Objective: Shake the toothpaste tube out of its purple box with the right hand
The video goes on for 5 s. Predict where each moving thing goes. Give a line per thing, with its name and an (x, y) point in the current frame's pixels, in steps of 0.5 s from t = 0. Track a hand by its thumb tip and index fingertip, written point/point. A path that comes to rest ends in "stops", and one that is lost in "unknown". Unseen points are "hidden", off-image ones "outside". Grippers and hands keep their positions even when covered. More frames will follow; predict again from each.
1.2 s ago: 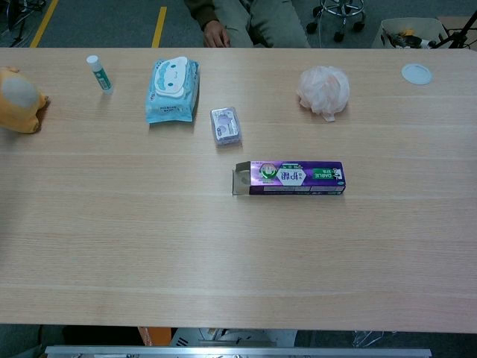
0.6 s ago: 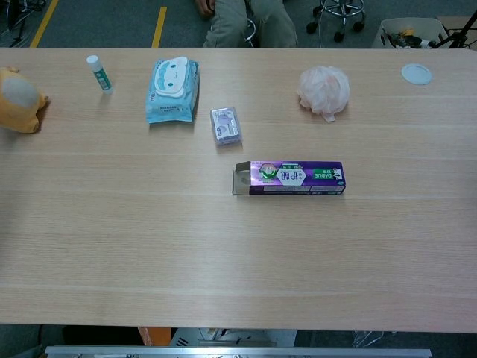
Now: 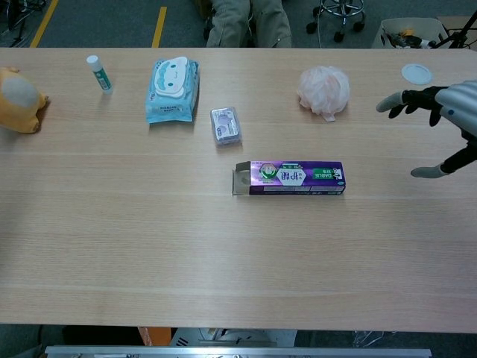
purple toothpaste box: (292, 178) (292, 178) (292, 178) (292, 176) (291, 166) (295, 143) (299, 133) (317, 113) (343, 118) (353, 148) (351, 162)
purple toothpaste tube: hidden hidden hidden hidden hidden hidden (254, 160) (238, 159) (236, 163) stops
right robot hand: (411, 173)/(377, 109) (359, 190)/(323, 141) (340, 194)/(309, 152) (329, 190)/(306, 157) (329, 177)/(309, 147) (334, 148)/(309, 121) (339, 132)/(310, 107) (359, 119)/(333, 89) (383, 131)/(361, 97) (398, 156)/(375, 109) (407, 161)/(379, 94)

